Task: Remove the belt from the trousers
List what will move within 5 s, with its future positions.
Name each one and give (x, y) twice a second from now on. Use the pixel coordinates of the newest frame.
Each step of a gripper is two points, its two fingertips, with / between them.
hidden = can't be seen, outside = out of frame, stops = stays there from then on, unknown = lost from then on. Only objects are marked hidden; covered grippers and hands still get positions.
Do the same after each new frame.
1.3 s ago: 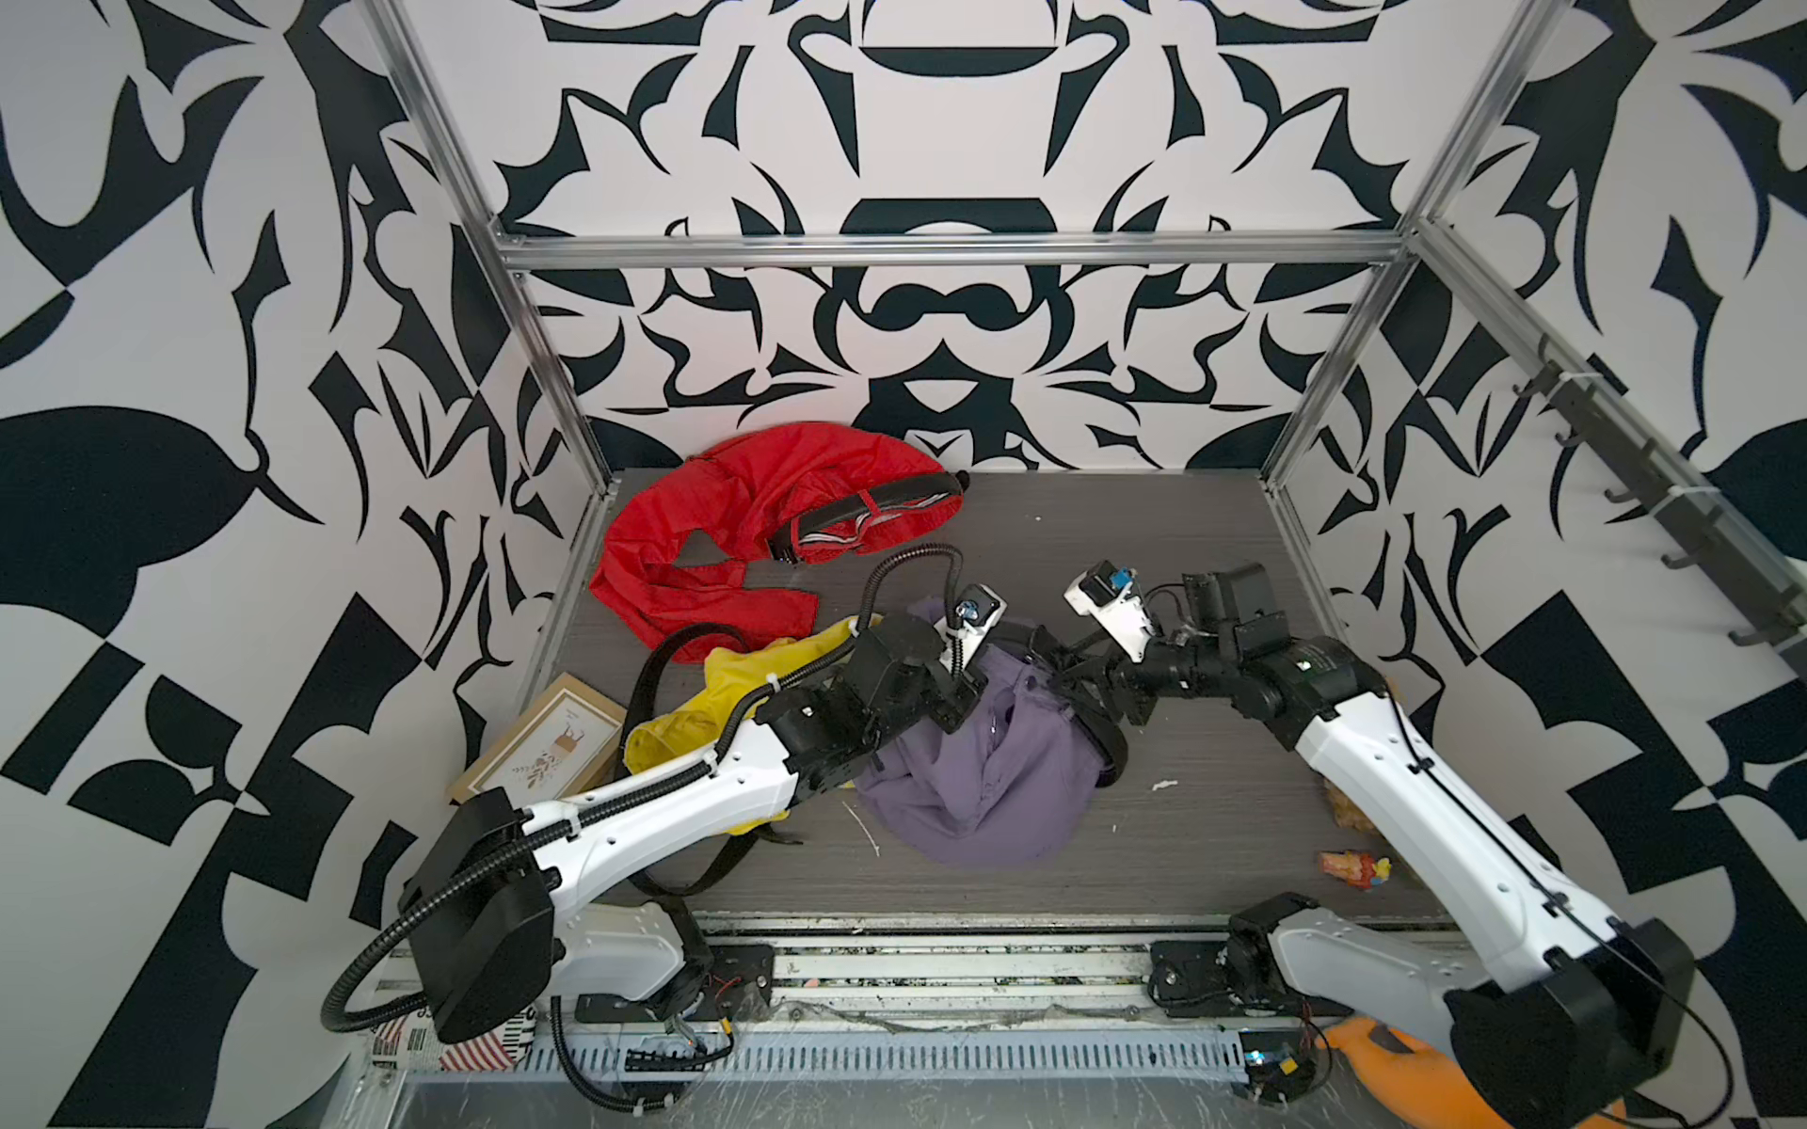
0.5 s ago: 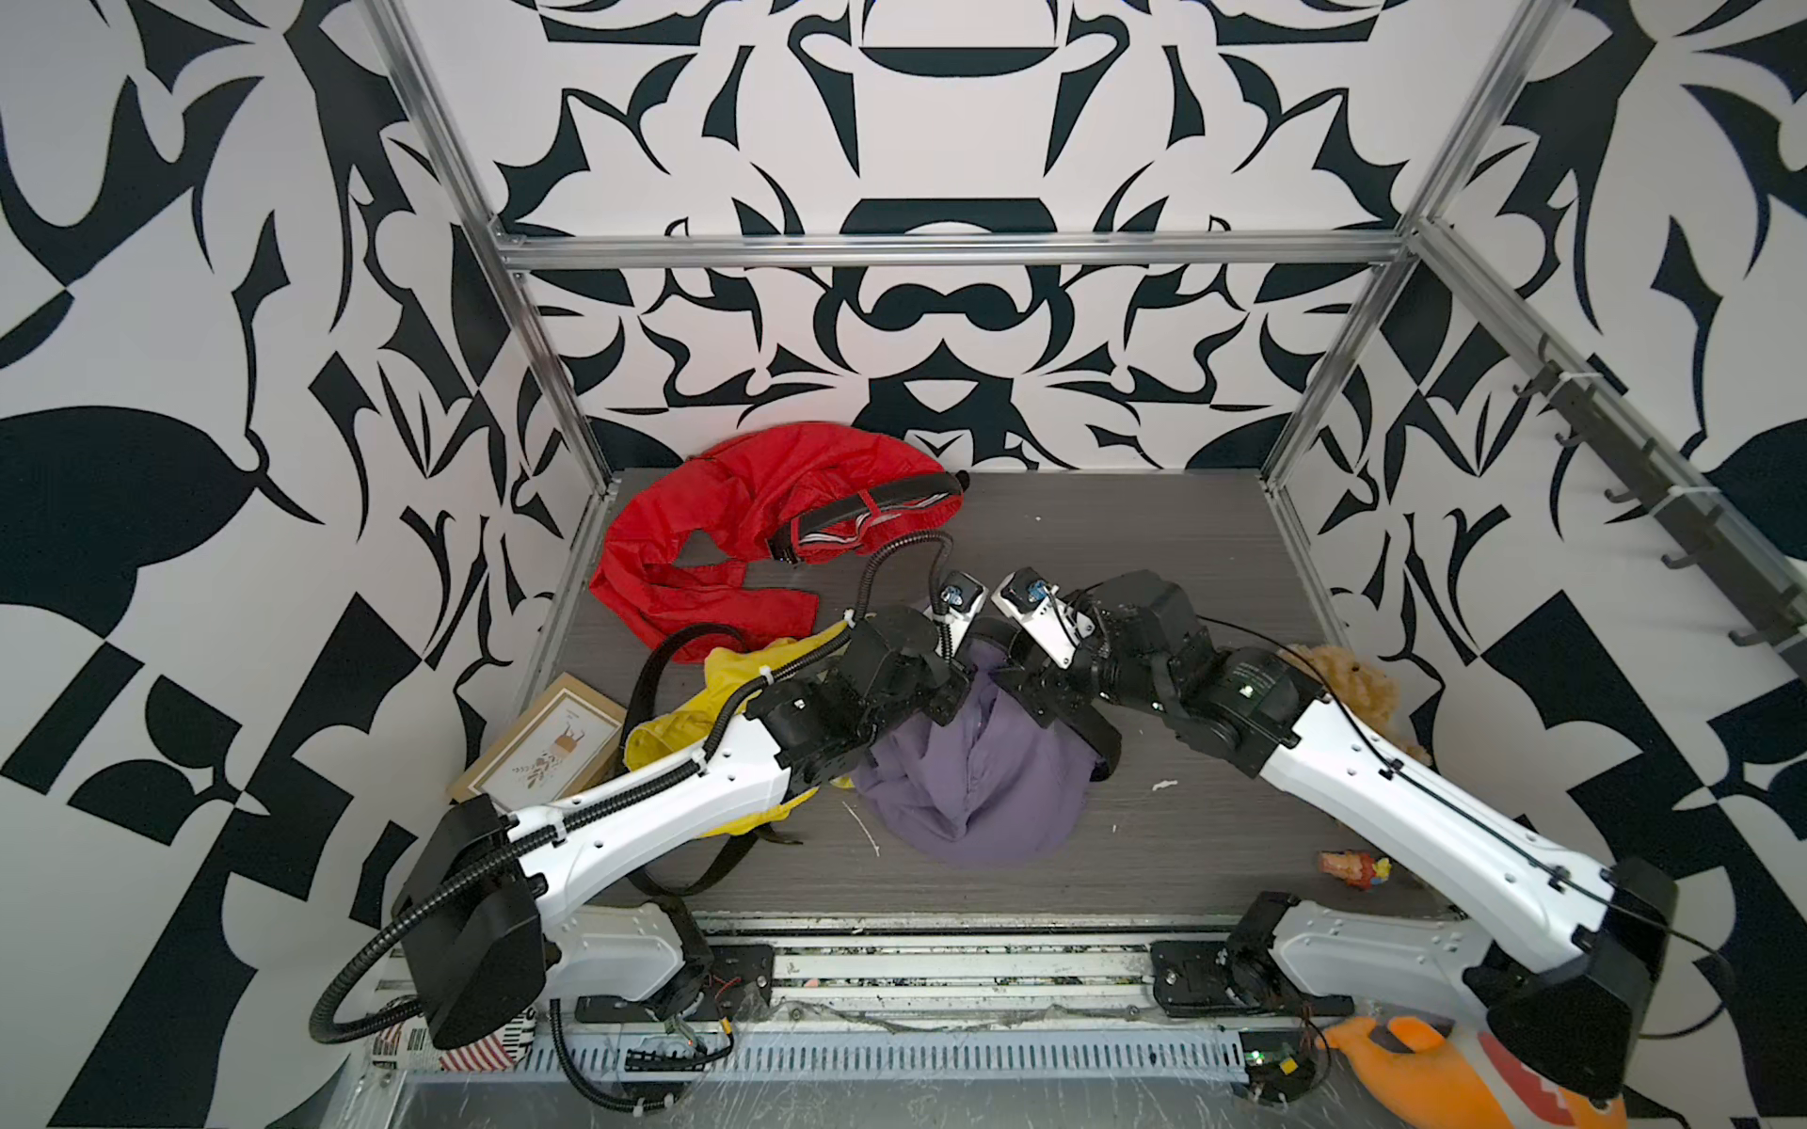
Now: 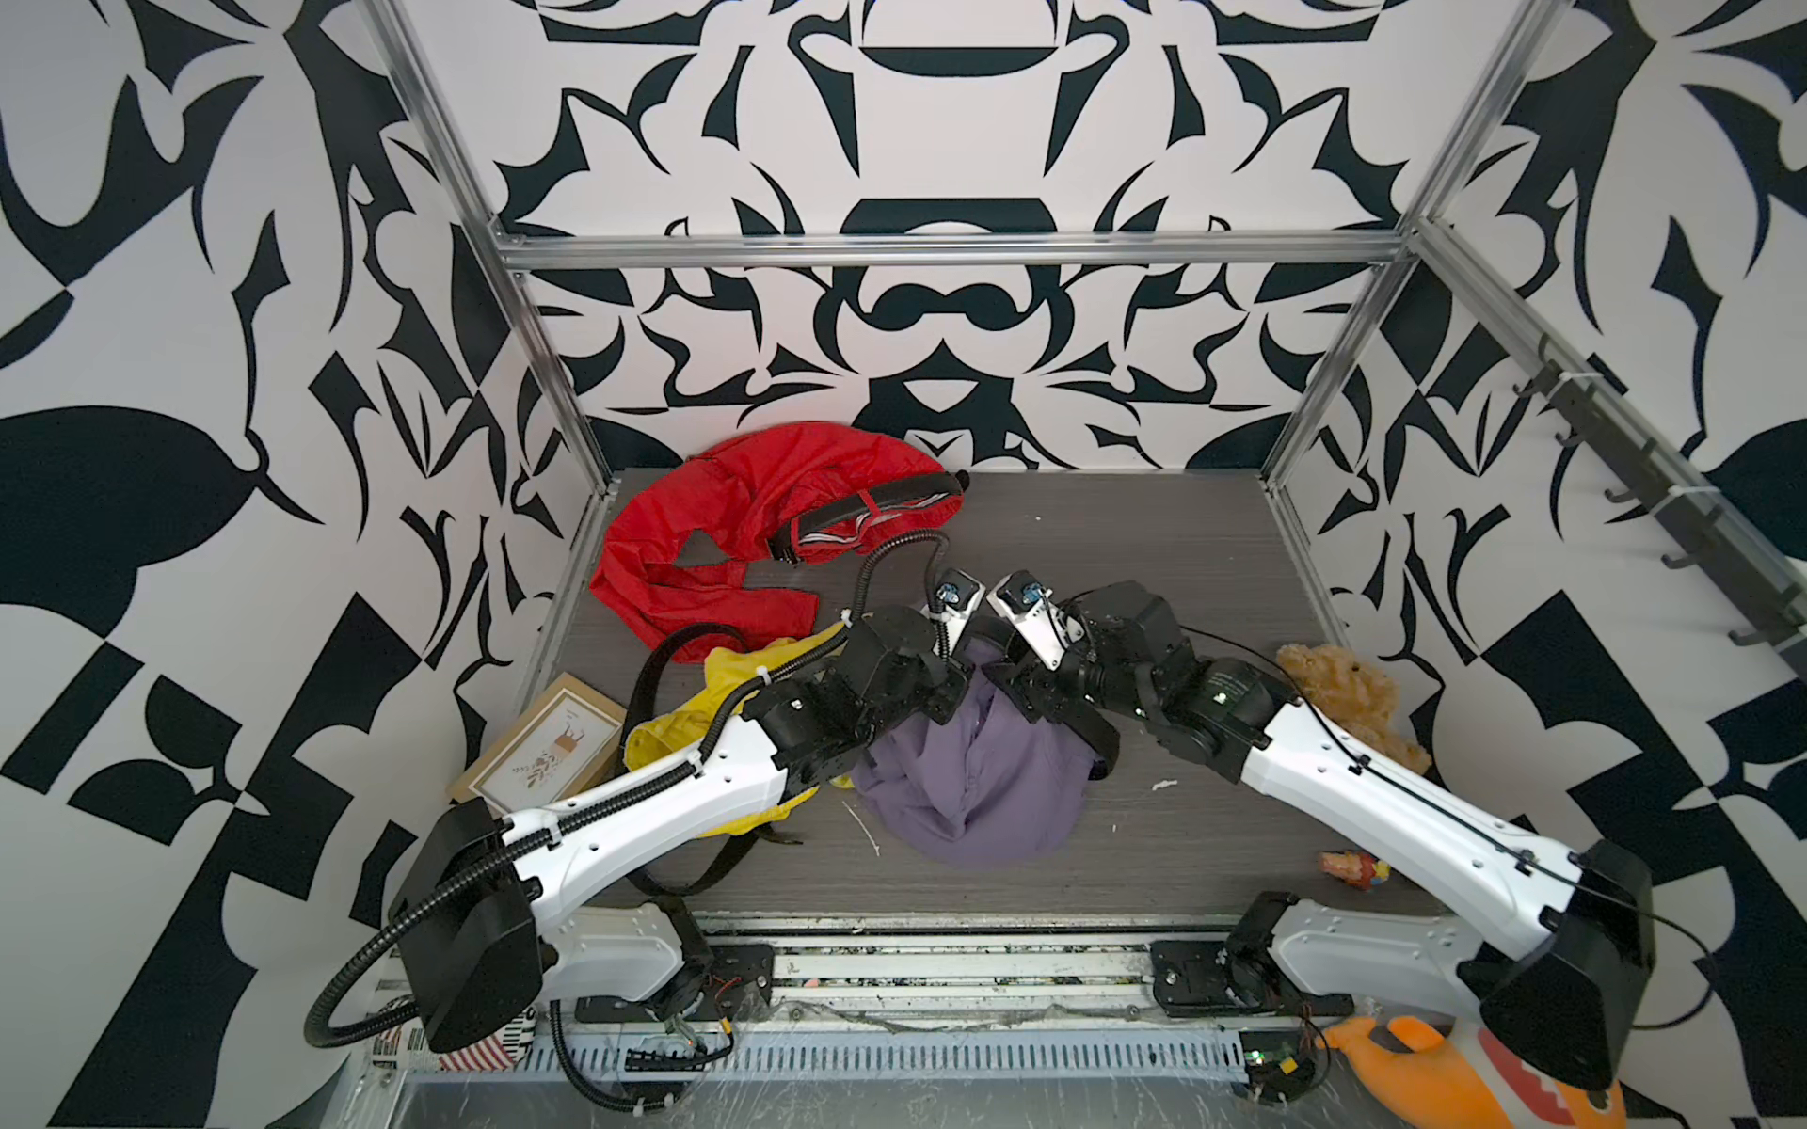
black leather belt: (1025, 689) (1017, 681) (1010, 674) (1002, 666) (1016, 638) (1033, 649) (1028, 638) (1025, 633) (1023, 628) (1029, 630) (1001, 631)
robot's left gripper: (961, 636)/(963, 637) (961, 636)/(963, 638) (957, 645)/(958, 646) (920, 635)/(923, 636) (888, 593)/(945, 624) (977, 577)/(1020, 632) (979, 588)/(980, 589) (885, 587)/(886, 587) (901, 539)/(964, 579) (969, 535)/(1005, 582) (911, 562)/(913, 563)
robot's right gripper: (984, 672)/(1021, 628) (989, 662)/(1010, 637) (1006, 664)/(1023, 641) (1013, 665)/(1026, 640) (1028, 645)/(1042, 621) (1032, 653)/(1045, 630) (1033, 643)/(1046, 619) (1013, 642)/(1024, 615) (1033, 657)/(1045, 633) (1035, 660)/(1047, 636) (1021, 639)/(1033, 613)

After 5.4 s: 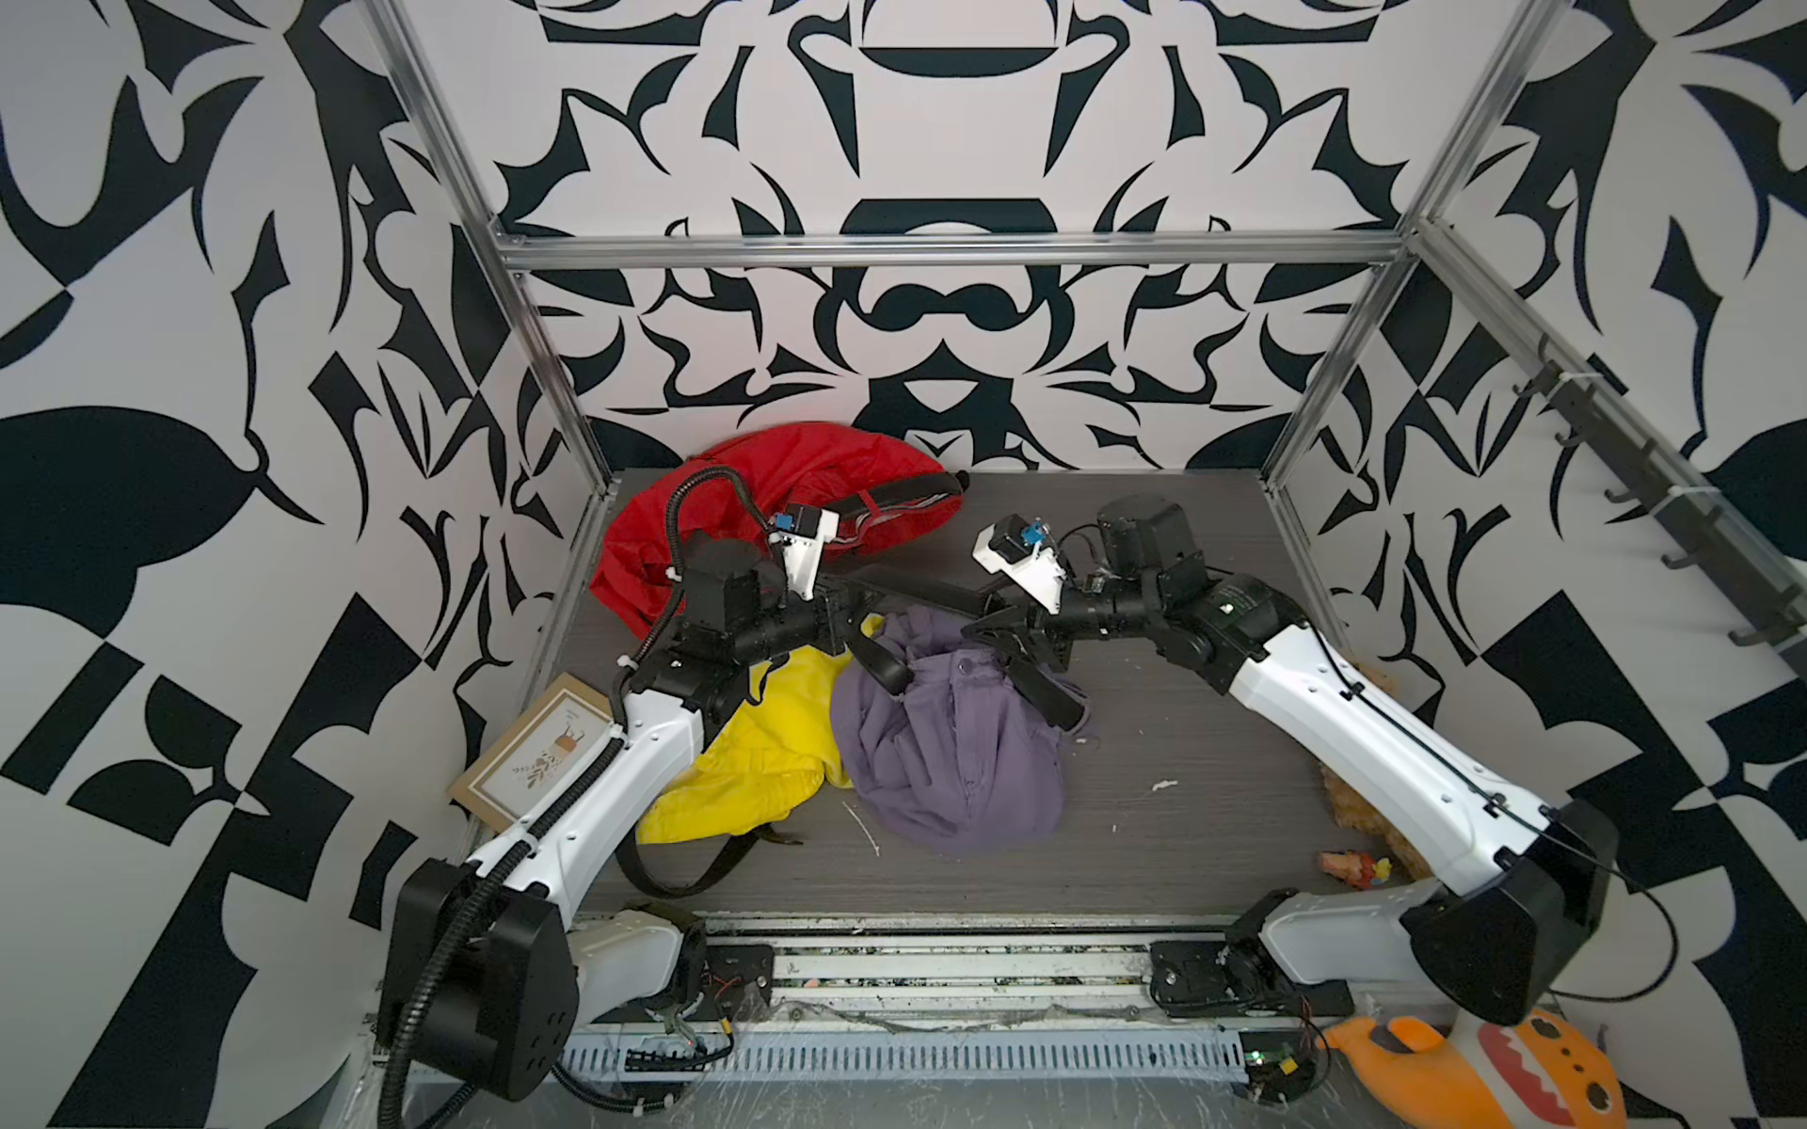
black leather belt: (957, 629) (979, 622) (999, 621) (1016, 627) (975, 648) (970, 688) (950, 703) (940, 704) (947, 704) (954, 701) (958, 693)
robot's left gripper: (872, 582)/(873, 582) (868, 558)/(912, 572) (936, 510)/(991, 581) (962, 561)/(964, 563) (922, 572)/(924, 574) (883, 656)/(885, 657) (892, 667)/(894, 668) (890, 665)/(892, 666) (887, 664)/(889, 665) (907, 663)/(909, 664) (949, 669)/(950, 671)
robot's right gripper: (975, 631)/(984, 604) (1016, 633)/(1028, 609) (1026, 646)/(1037, 623) (1024, 646)/(1036, 622) (987, 621)/(997, 597) (1003, 677)/(1029, 639) (968, 745)/(996, 684) (933, 714)/(963, 671) (937, 700)/(955, 672) (976, 694)/(988, 665) (985, 702)/(996, 677)

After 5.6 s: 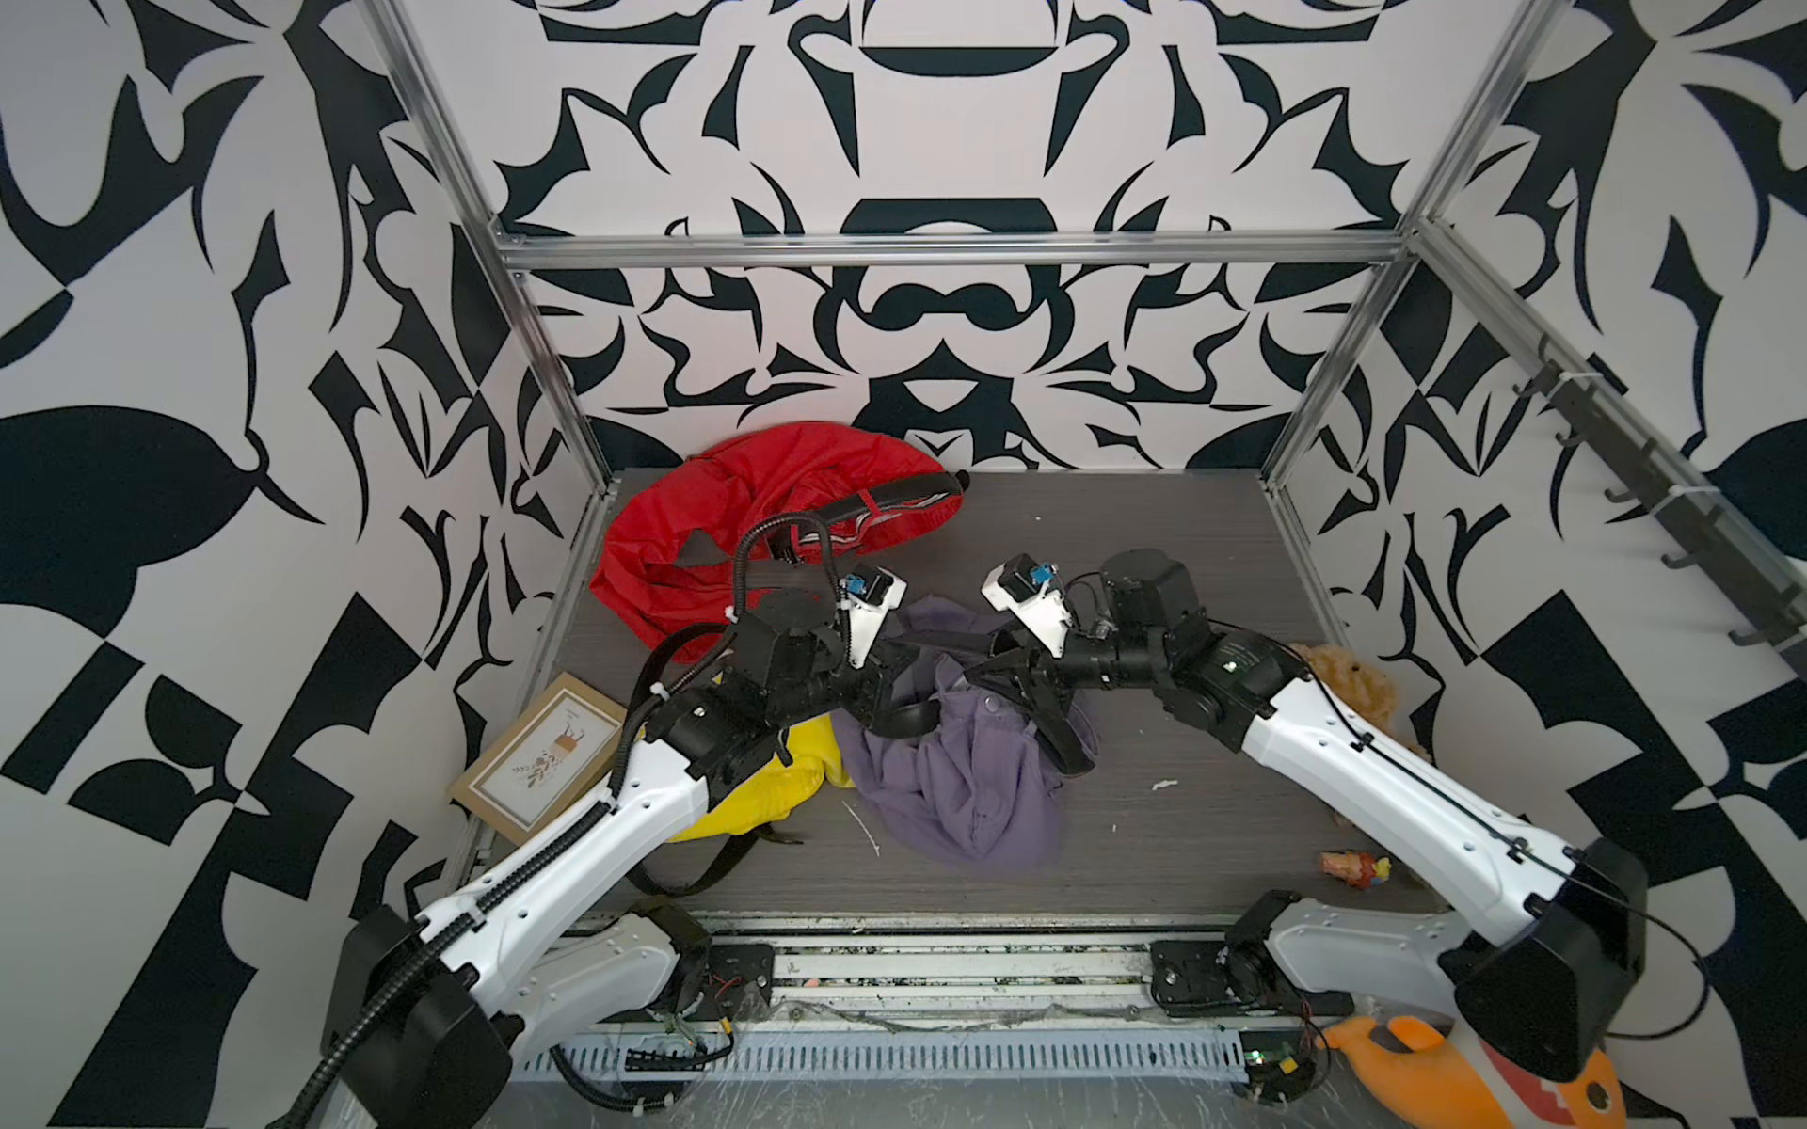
black leather belt: (963, 683) (952, 691) (939, 701) (929, 708) (929, 706) (931, 698) (938, 701) (945, 707) (959, 720) (977, 725) (982, 720)
robot's left gripper: (904, 643)/(906, 645) (860, 666)/(862, 666) (842, 671)/(844, 672) (843, 672)/(845, 672) (844, 672)/(846, 673) (841, 671)/(843, 671) (844, 674)/(846, 674) (848, 679)/(850, 680) (868, 615)/(931, 670) (965, 663)/(992, 742) (978, 697)/(986, 726)
robot's right gripper: (979, 672)/(991, 647) (1013, 688)/(1047, 640) (1021, 743)/(1047, 717) (1026, 771)/(1059, 774) (996, 761)/(1025, 769) (1003, 741)/(1024, 747) (1009, 712)/(1029, 719) (1015, 706)/(1016, 707) (1039, 685)/(1039, 685) (1042, 685)/(1043, 685) (1055, 680)/(1055, 681)

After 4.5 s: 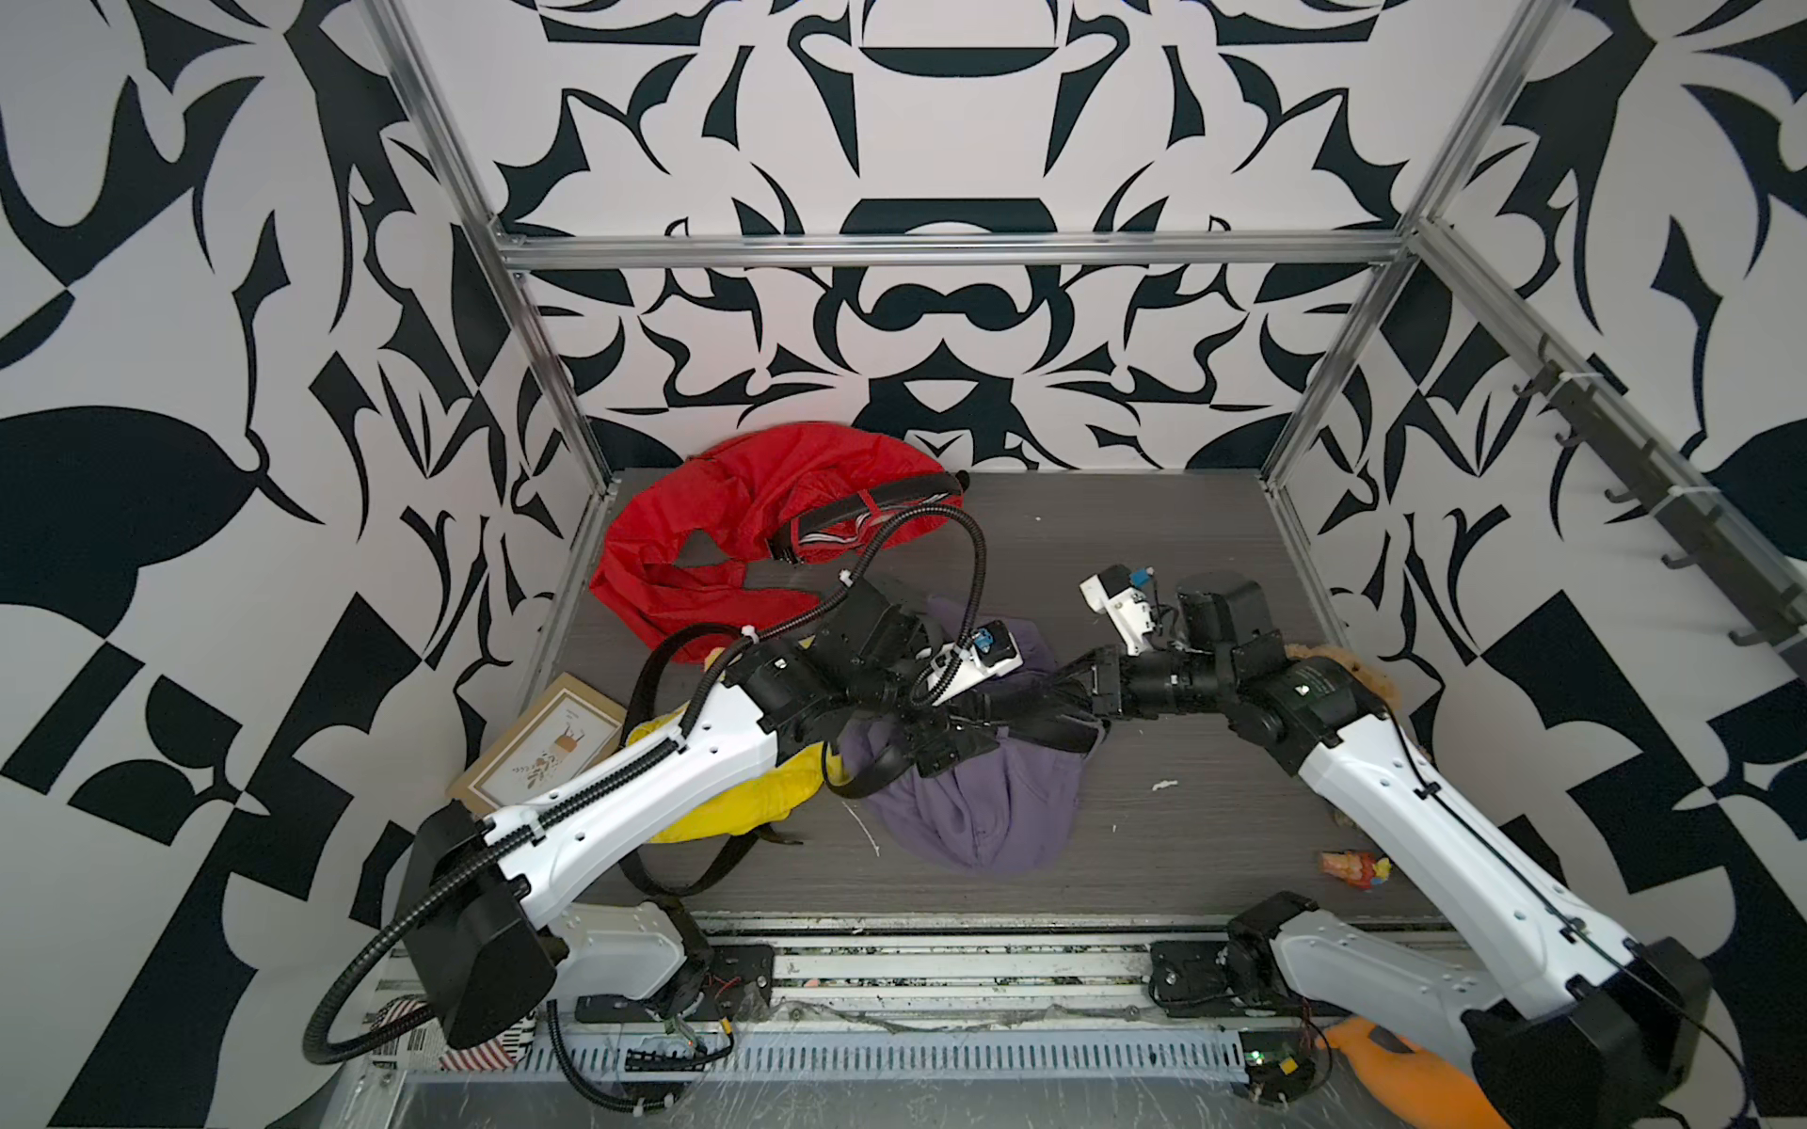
black leather belt: (977, 725) (982, 720) (1007, 713) stops
robot's left gripper: (965, 663)/(992, 742) (978, 697)/(986, 726) (964, 696)/(974, 728) (941, 666)/(978, 738) (876, 695)/(927, 759) (879, 728)/(881, 731) (934, 677)/(935, 678) (948, 675)/(949, 676) stops
robot's right gripper: (1042, 685)/(1043, 685) (1055, 680)/(1055, 681) (1105, 668)/(1106, 668) (1113, 671)/(1113, 671) (1114, 671)/(1114, 671) (1113, 674)/(1142, 684) (1057, 698)/(1103, 658) (976, 710)/(1014, 650) (964, 701)/(994, 650) (965, 693)/(981, 665) (974, 702)/(989, 674)

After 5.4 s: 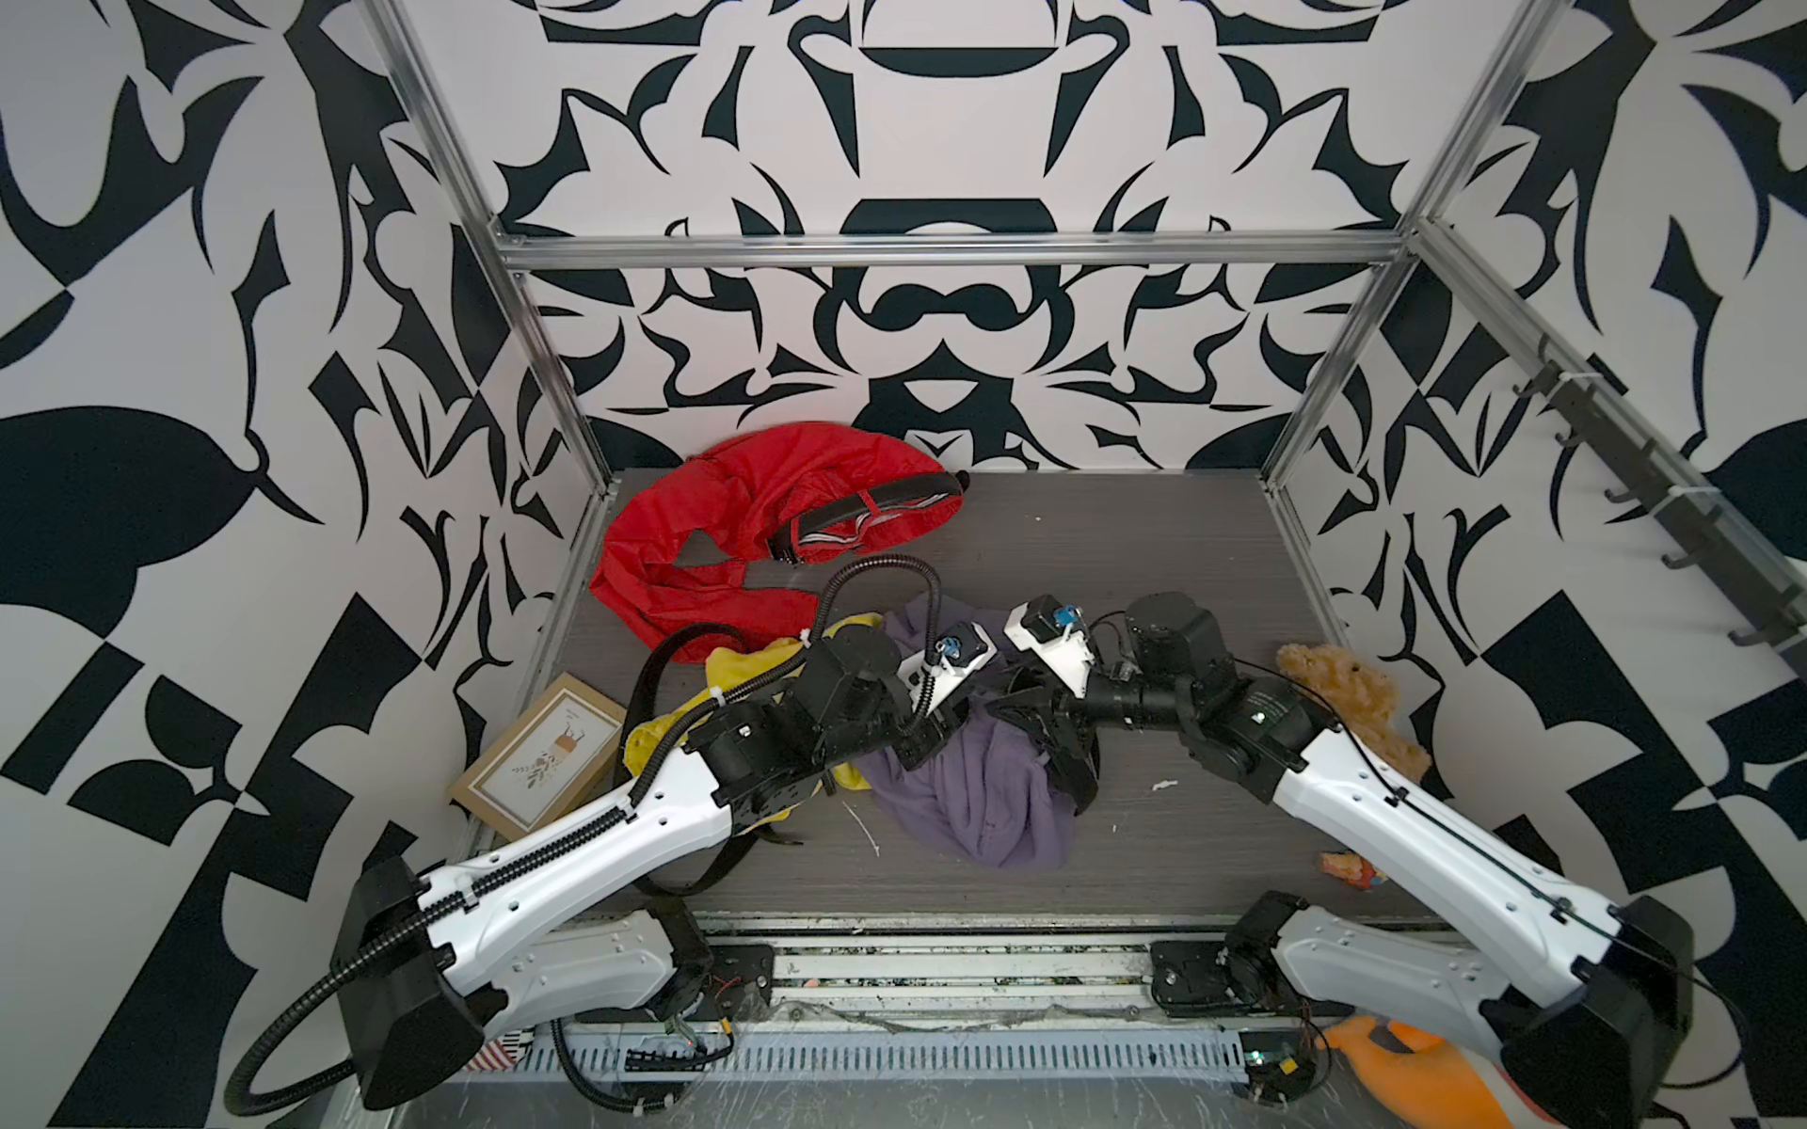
black leather belt: (1011, 717) (1011, 713) (1008, 720) (990, 725) (991, 725) (1000, 725) (1008, 725) (997, 724) (997, 734) (987, 738) (979, 741)
robot's left gripper: (960, 678)/(962, 681) (907, 631)/(963, 694) (953, 660)/(955, 662) (942, 665)/(944, 666) (942, 670)/(944, 672) (945, 685)/(947, 687) (959, 694)/(961, 696) (878, 716)/(880, 717) stops
robot's right gripper: (993, 704)/(1004, 677) (990, 717)/(997, 691) (989, 712)/(1007, 665) (955, 749)/(992, 673) (945, 704)/(975, 660) (969, 700)/(986, 670) (983, 707)/(992, 677) (914, 711)/(914, 685) (944, 744)/(959, 688) (924, 748)/(947, 676) (910, 760)/(933, 689)

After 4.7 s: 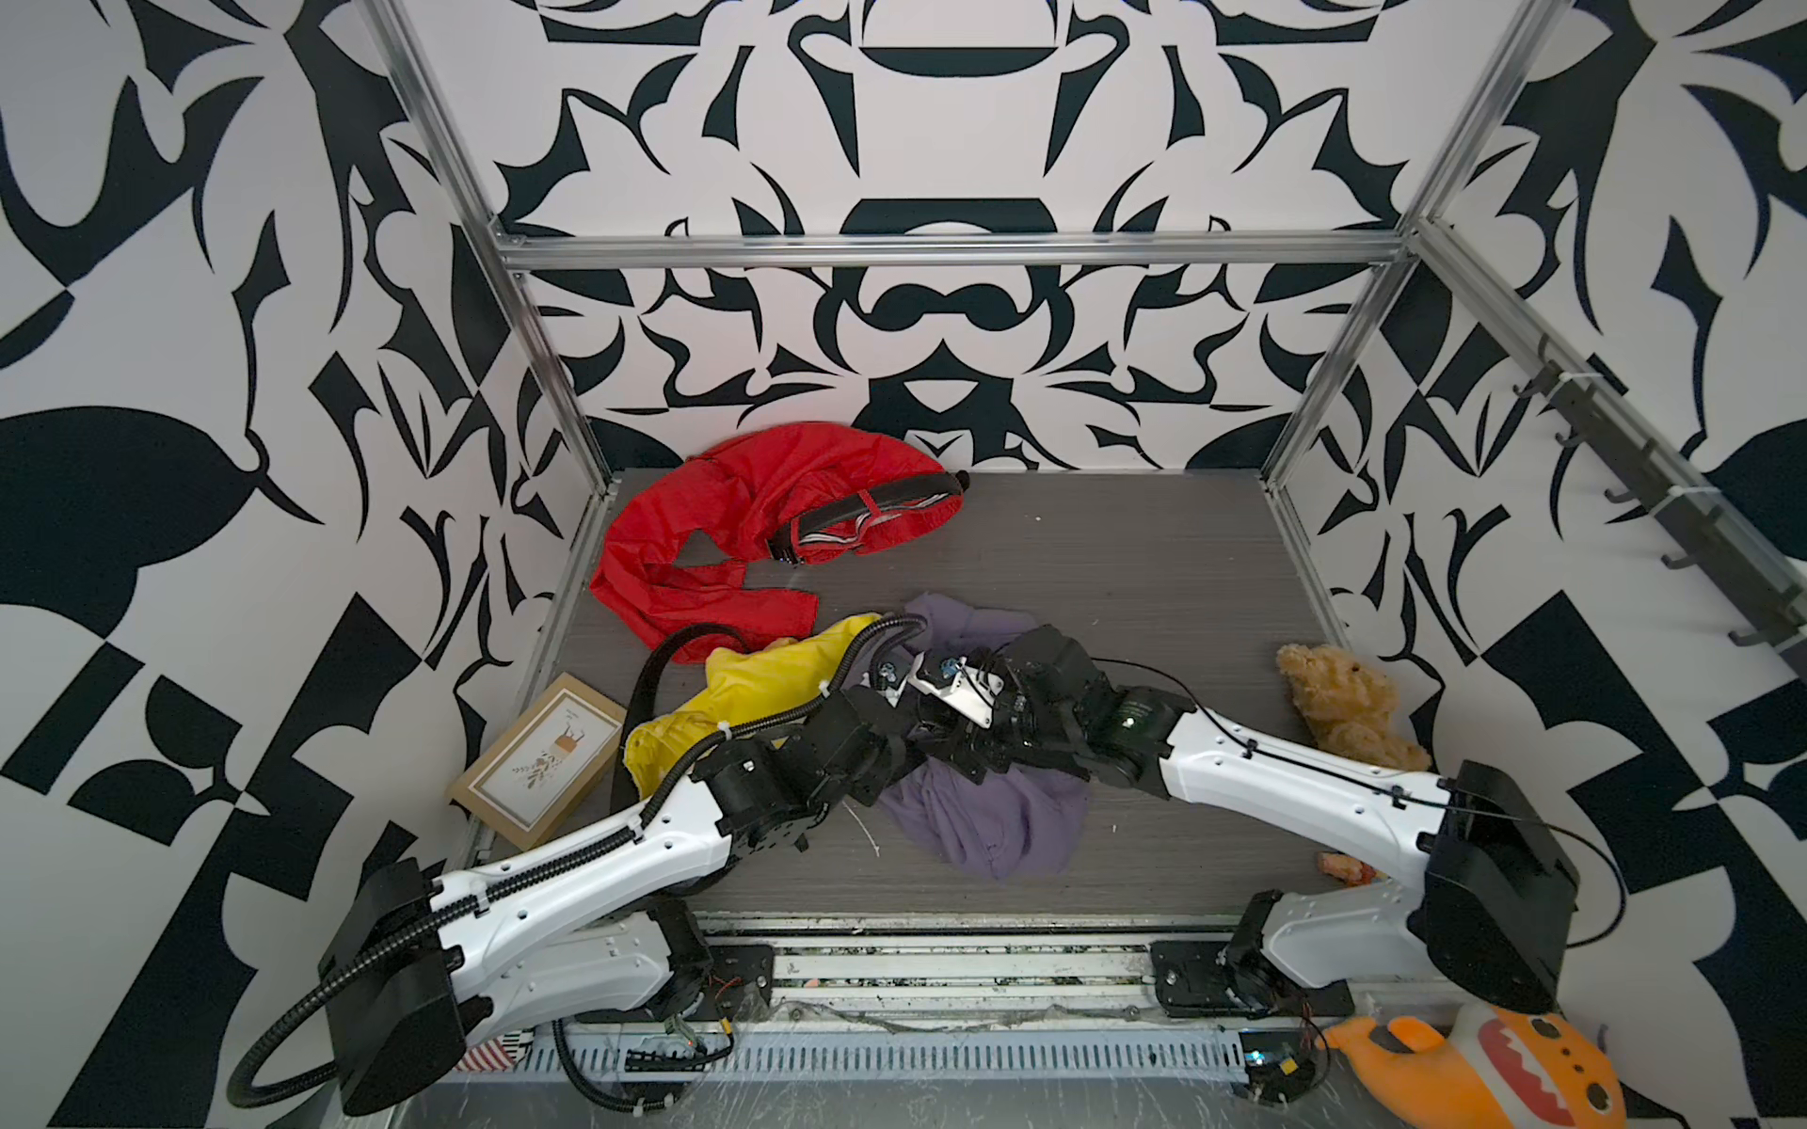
black leather belt: (982, 739) (977, 742) (977, 742) (982, 741) (987, 739) (988, 739) (983, 733) (946, 704) (907, 690) (920, 703) (960, 677)
robot's left gripper: (875, 723)/(877, 725) (878, 724)/(880, 725) (879, 723)/(881, 725) (883, 720)/(885, 721) (904, 713)/(906, 714) (900, 706)/(902, 707) (880, 685)/(882, 686) (843, 670)/(844, 671) (733, 652)/(735, 652) (807, 611)/(881, 622) (1002, 681)/(1068, 722)
robot's right gripper: (920, 747)/(944, 680) (906, 747)/(927, 683) (908, 738)/(923, 691) (917, 722)/(929, 688) (944, 720)/(954, 687) (945, 723)/(952, 690) (963, 724)/(971, 691) (985, 715)/(998, 685) (1039, 682)/(1059, 661) (1048, 655)/(1071, 635) (1062, 620)/(1087, 604)

